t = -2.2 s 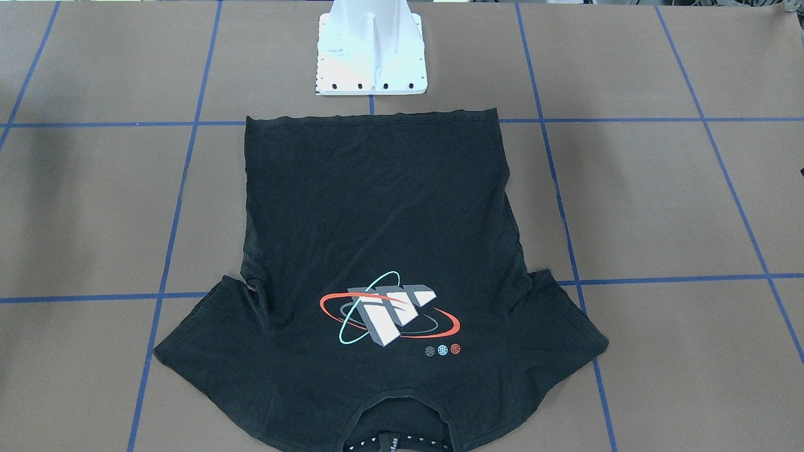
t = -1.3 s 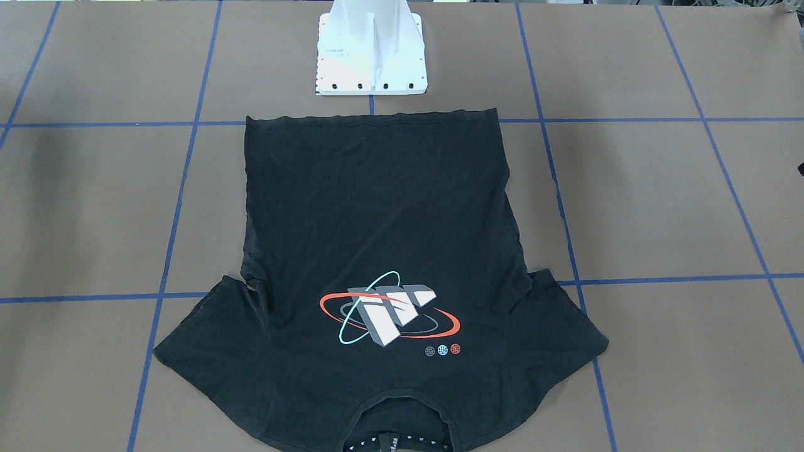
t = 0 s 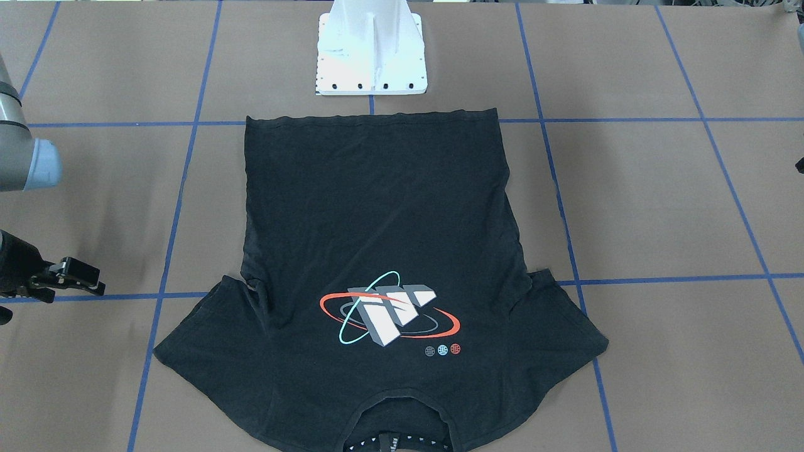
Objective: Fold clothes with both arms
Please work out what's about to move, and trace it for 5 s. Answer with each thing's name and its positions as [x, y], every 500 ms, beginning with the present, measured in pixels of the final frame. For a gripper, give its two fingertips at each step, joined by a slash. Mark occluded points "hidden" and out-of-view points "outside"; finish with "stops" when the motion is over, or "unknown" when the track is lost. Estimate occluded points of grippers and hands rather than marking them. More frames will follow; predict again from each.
robot's left gripper: outside/[799, 172] outside/[795, 173] outside/[790, 175] outside/[786, 172] outside/[785, 171] outside/[785, 171] outside/[785, 171] outside/[785, 171] outside/[785, 171] outside/[778, 174] [772, 241]/[724, 218]
robot's right gripper: [102, 291]/[55, 298] [134, 299]/[88, 307] [165, 318]/[120, 323] [170, 347]/[129, 346] [171, 353]/[132, 350] [172, 351]/[144, 349] [164, 352]/[163, 352] [224, 349]/[223, 349] [295, 339]/[295, 339] [321, 336]/[311, 333] [322, 286]/[284, 282]

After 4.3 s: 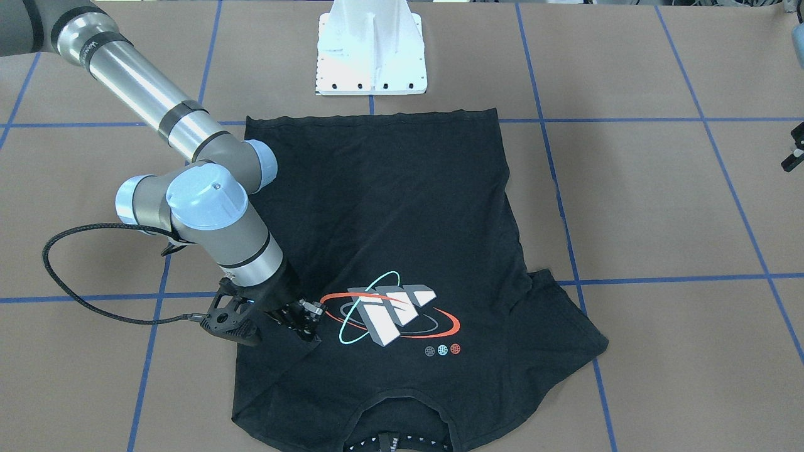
robot's left gripper: outside/[784, 171] [790, 223]/[741, 201] [708, 285]/[663, 264] [642, 310]/[604, 294] [614, 325]/[592, 320] [618, 337]/[594, 334] [612, 341]/[590, 339] [608, 340]/[591, 339] [596, 341]/[595, 341] [573, 339]/[573, 339] [519, 333]/[518, 333]
robot's right gripper: [311, 337]/[308, 337] [327, 309]/[299, 305] [297, 238]/[260, 238] [286, 214]/[249, 217] [287, 213]/[250, 216] [291, 212]/[254, 215] stops

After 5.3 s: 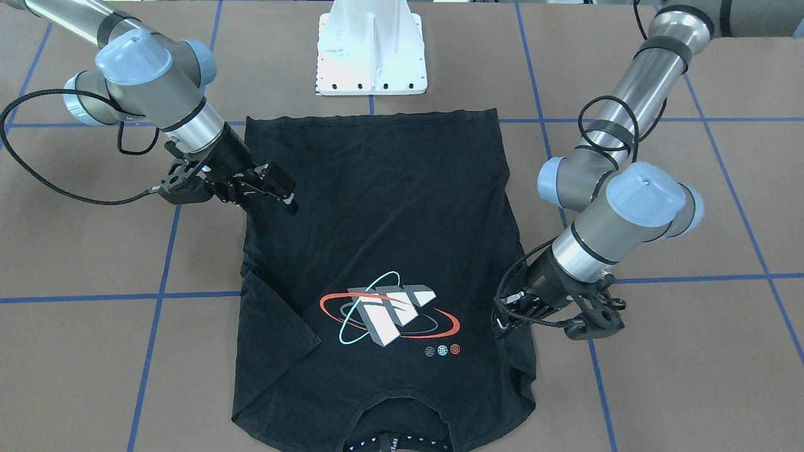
robot's left gripper: [482, 334]/[482, 334] [458, 331]/[457, 331] [471, 297]/[436, 296] [476, 269]/[438, 265] [483, 248]/[446, 240] [486, 237]/[449, 227] [487, 236]/[450, 227] [489, 237]/[452, 227] [489, 235]/[453, 225] [516, 202]/[483, 197] [548, 151]/[518, 150]
robot's right gripper: [295, 213]/[259, 215] [297, 217]/[260, 219] [288, 215]/[254, 211] [279, 175]/[249, 162] [279, 144]/[255, 130] [269, 135]/[246, 121] [265, 129]/[244, 117] [262, 128]/[243, 117] [249, 122]/[249, 122] [248, 109]/[247, 109] [237, 94]/[237, 94]

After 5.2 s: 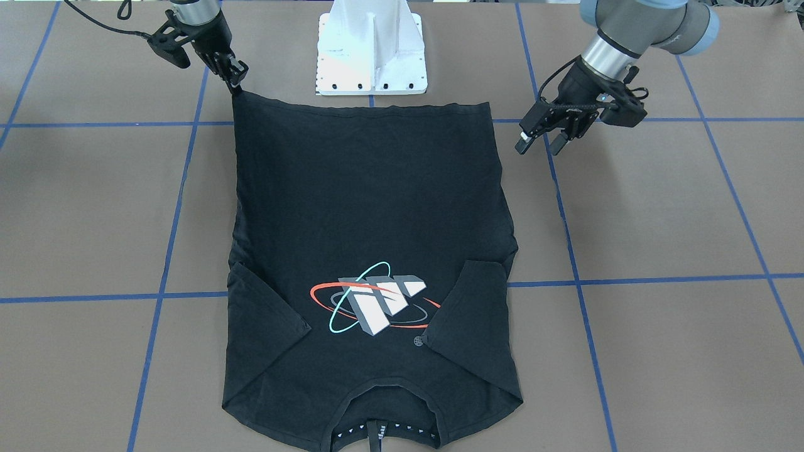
black printed T-shirt: [371, 274] [370, 273] [369, 273] [369, 272] [369, 272] [369, 272] [369, 272] [369, 272] [371, 257] [372, 243] [373, 254]
robot's left gripper: [541, 141]/[512, 143] [507, 115]/[482, 123] [495, 104]/[474, 112] [492, 104]/[475, 111] [487, 105]/[478, 110] [486, 104]/[477, 108] [482, 105]/[479, 106] [479, 85]/[478, 85] [477, 49]/[476, 50] [478, 34]/[478, 34] [501, 63]/[500, 63]
robot's right gripper: [237, 93]/[236, 92] [237, 93]/[236, 93] [238, 93]/[237, 93] [237, 93]/[237, 93] [237, 93]/[237, 93] [237, 94]/[237, 94] [238, 94]/[237, 94] [239, 91]/[238, 91] [235, 70]/[234, 69] [223, 64]/[222, 64] [217, 97]/[216, 97]

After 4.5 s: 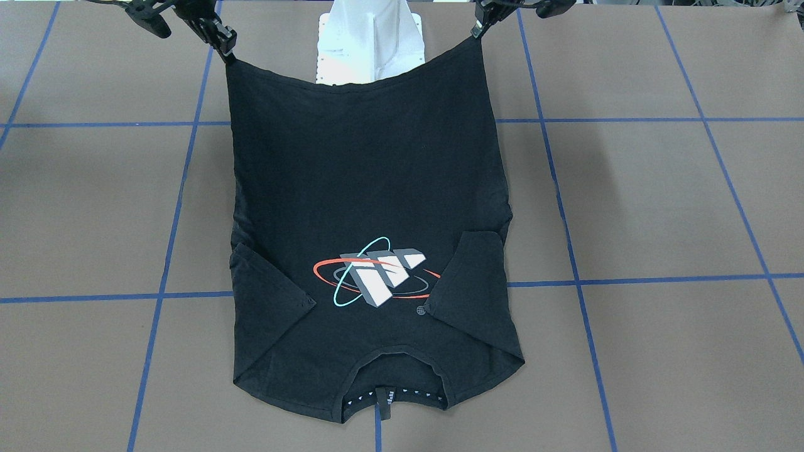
black printed T-shirt: [372, 242] [373, 254] [373, 266] [373, 280] [373, 294] [373, 306] [374, 308] stops
robot's left gripper: [478, 34]/[477, 34] [500, 62]/[499, 62] [526, 140]/[525, 140] [540, 190]/[539, 191] [544, 239]/[543, 239] [551, 268]/[550, 268] [553, 289]/[552, 289] [554, 304]/[553, 305] [574, 329]/[571, 331] [592, 338]/[575, 345] [586, 333]/[568, 339]
robot's right gripper: [223, 64]/[222, 64] [217, 96]/[217, 96] [200, 143]/[200, 143] [175, 193]/[174, 192] [174, 246]/[173, 246] [178, 303]/[177, 302] [187, 338]/[187, 338] [197, 350]/[197, 350] [209, 363]/[201, 355] [230, 357]/[203, 328] [226, 263]/[202, 239]

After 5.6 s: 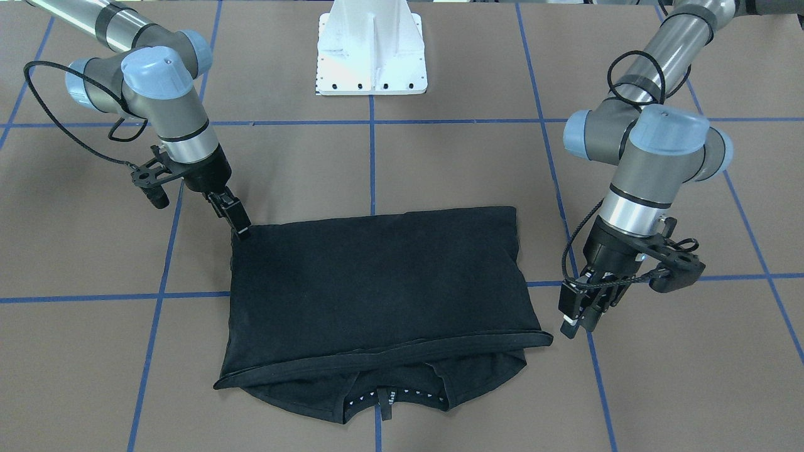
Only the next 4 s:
black printed T-shirt: [378, 310] [378, 310] [378, 310] [369, 303] [357, 293] [340, 249] [329, 214] [330, 208] [330, 203]
robot's left gripper: [586, 329]/[567, 335] [585, 329]/[567, 335] [585, 329]/[566, 335] [584, 328]/[565, 335] [583, 328]/[564, 334] [575, 322]/[556, 328] [556, 302]/[537, 306] [517, 235]/[498, 239] [488, 202]/[468, 209]
robot's right gripper: [245, 239]/[225, 217] [251, 244]/[231, 224] [246, 243]/[236, 233] [239, 233]/[238, 232] [221, 193]/[220, 192] [255, 113]/[254, 112] [280, 59]/[271, 56] [280, 85]/[251, 72] [259, 161]/[234, 144]

